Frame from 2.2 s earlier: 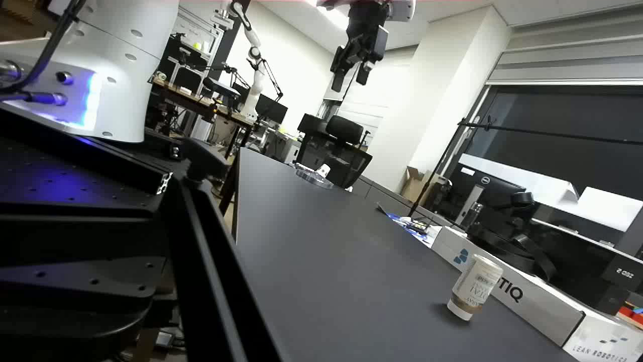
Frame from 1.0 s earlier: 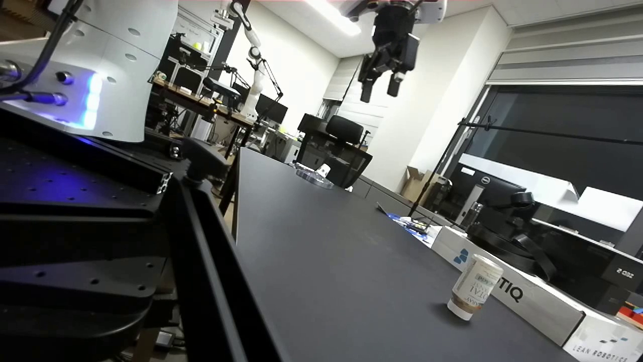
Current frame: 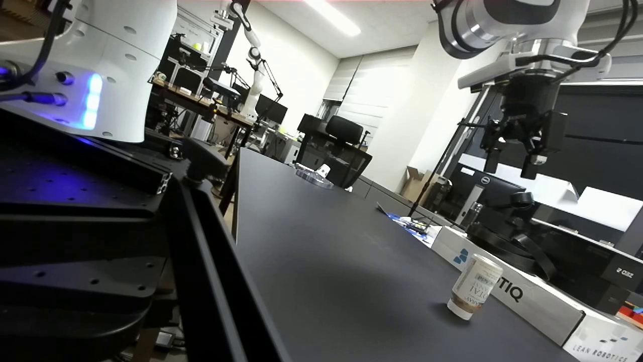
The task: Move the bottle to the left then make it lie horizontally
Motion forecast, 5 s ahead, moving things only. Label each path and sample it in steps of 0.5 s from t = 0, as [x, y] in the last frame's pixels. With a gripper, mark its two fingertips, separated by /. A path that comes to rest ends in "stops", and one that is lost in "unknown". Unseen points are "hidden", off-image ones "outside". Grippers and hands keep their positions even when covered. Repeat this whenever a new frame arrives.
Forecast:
white bottle with brown band: [474, 287] [474, 287] [474, 287] [474, 287] [475, 284] [446, 238] [413, 186] [366, 189] [344, 197] [338, 203] [335, 205]
gripper: [527, 178]/[491, 173] [537, 218]/[501, 208] [511, 255]/[480, 240] [499, 274]/[470, 257] [490, 277]/[472, 267] [492, 229]/[474, 223] [426, 177]/[412, 174] [376, 179]/[365, 175] [354, 189]/[344, 183] [348, 196]/[339, 189] [351, 195]/[337, 186]

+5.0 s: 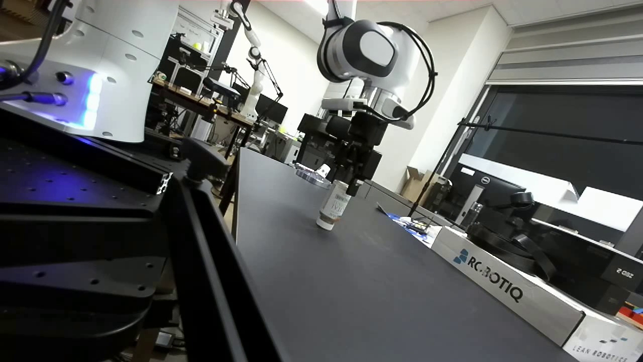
gripper: [351, 195]/[337, 186] [360, 174]/[343, 165] [364, 173]/[345, 165] [360, 178]/[340, 170] [361, 180]/[339, 172] [351, 183]/[329, 174] [350, 183]/[328, 174] [349, 187]/[328, 177] [351, 192]/[330, 182] [346, 199]/[330, 190] [344, 201]/[332, 194]

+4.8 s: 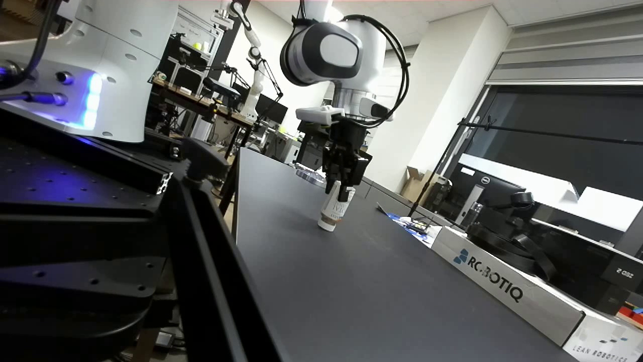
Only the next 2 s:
white bottle with brown band: [336, 206] [337, 204] [334, 206] [322, 215] [312, 221]
gripper: [344, 201]/[332, 194] [344, 200]/[333, 193] [349, 198]/[340, 189] [323, 214]/[319, 201] [326, 231]/[321, 217]

